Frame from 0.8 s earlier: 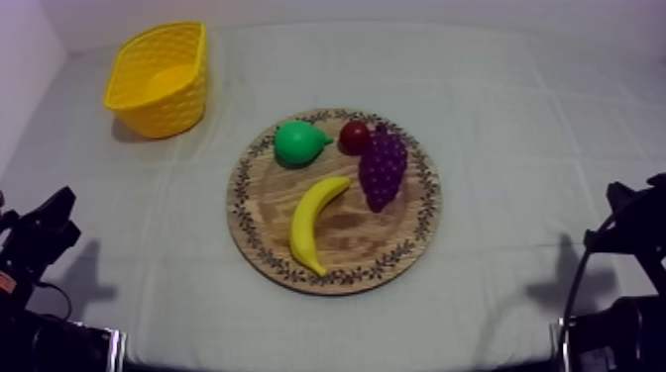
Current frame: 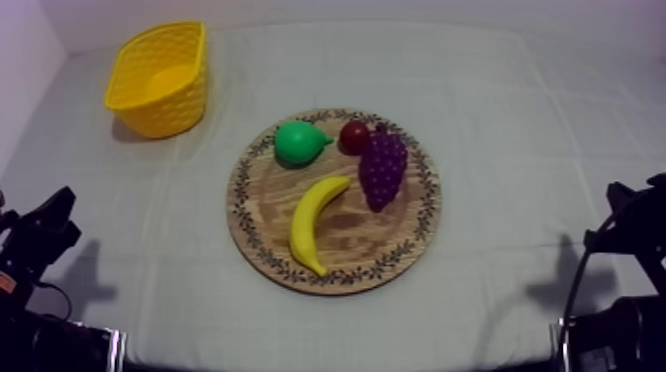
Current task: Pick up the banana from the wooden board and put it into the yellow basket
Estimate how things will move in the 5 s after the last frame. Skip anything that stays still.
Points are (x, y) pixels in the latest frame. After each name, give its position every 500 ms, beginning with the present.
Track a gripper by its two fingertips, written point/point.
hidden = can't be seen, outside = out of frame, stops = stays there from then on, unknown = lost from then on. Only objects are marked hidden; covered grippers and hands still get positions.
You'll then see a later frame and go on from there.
robot's left gripper: (72, 194)/(72, 194) (72, 194)/(72, 194) (73, 198)/(73, 198) (54, 167)/(54, 167) (66, 109)/(66, 109) (129, 74)/(129, 74) (212, 110)/(212, 110) (247, 193)/(247, 193) (243, 199)/(278, 208) (241, 214)/(294, 225) (262, 215)/(324, 225)

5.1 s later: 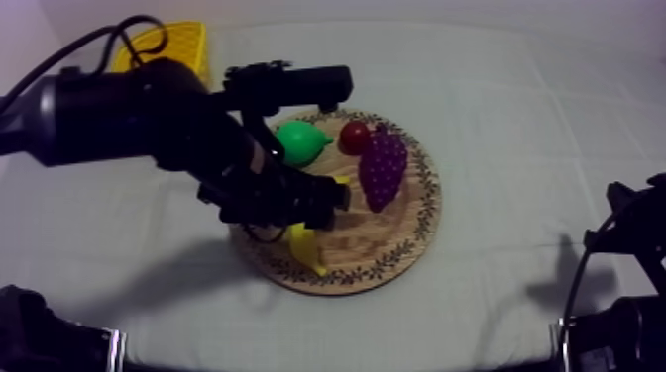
yellow banana: (311, 221) (311, 221) (317, 201) (304, 145) (213, 52) (168, 56) (143, 67) (152, 80) (161, 85) stops
robot's left gripper: (268, 212)/(329, 221) (275, 211)/(329, 225) (297, 212)/(322, 221) (285, 142)/(311, 147) (189, 52)/(213, 50) (142, 54)/(163, 49) (130, 68)/(161, 59) (127, 75)/(165, 64) (139, 61)/(146, 59) (86, 97)/(89, 97) (62, 177)/(63, 177)

